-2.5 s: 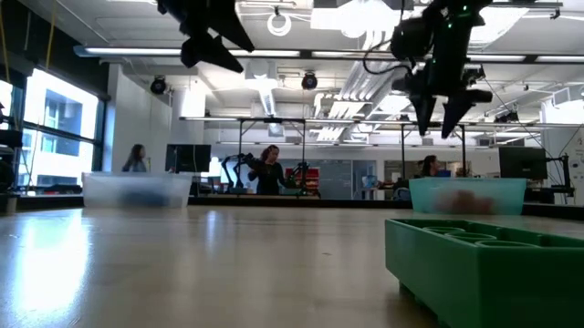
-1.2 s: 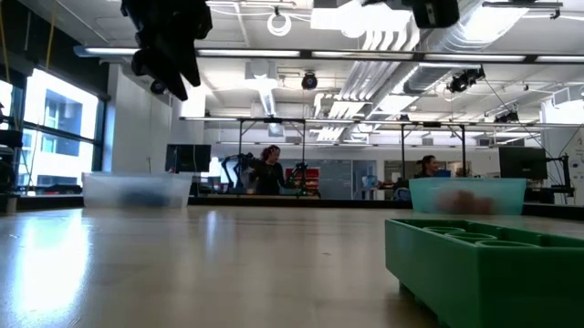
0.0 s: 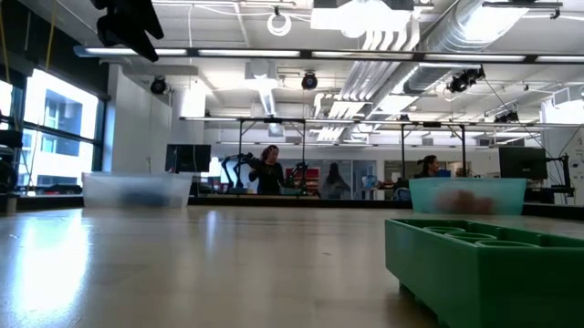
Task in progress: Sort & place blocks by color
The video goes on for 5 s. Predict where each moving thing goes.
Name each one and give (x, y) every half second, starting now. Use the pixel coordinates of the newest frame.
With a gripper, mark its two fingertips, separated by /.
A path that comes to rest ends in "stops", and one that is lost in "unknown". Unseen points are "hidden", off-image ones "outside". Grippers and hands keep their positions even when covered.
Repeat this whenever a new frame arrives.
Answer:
robot's left gripper: (157, 60)/(161, 41) (160, 60)/(163, 44) (161, 61)/(164, 45) (161, 61)/(164, 45) (161, 61)/(164, 45) (161, 61)/(164, 45) (161, 61)/(164, 45) (161, 60)/(164, 45) (152, 47)/(146, 23) (134, 15)/outside outside
robot's right gripper: outside outside/(392, 33) (372, 72)/(462, 122) (402, 187)/(540, 233) (381, 248)/(525, 288) (426, 299)/(547, 325) (447, 298)/(511, 311) (285, 140)/(327, 157) outside/(238, 15) outside outside

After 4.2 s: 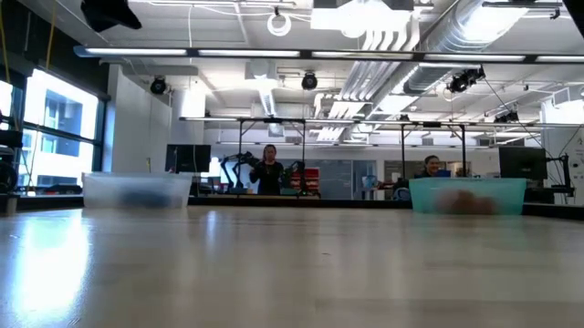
robot's left gripper: (140, 28)/outside (135, 9)/outside outside outside outside outside outside outside outside outside outside

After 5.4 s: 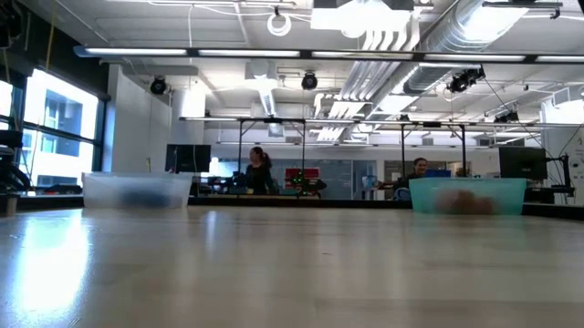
robot's left gripper: outside (142, 27)/outside (138, 22)/outside (139, 71)/(125, 45) (146, 95)/(134, 75) stops
robot's right gripper: outside outside (381, 10)/(389, 16) (396, 13)/(397, 33) (430, 24)/(420, 48) (441, 47)/(430, 69) (453, 57)/(441, 78) stops

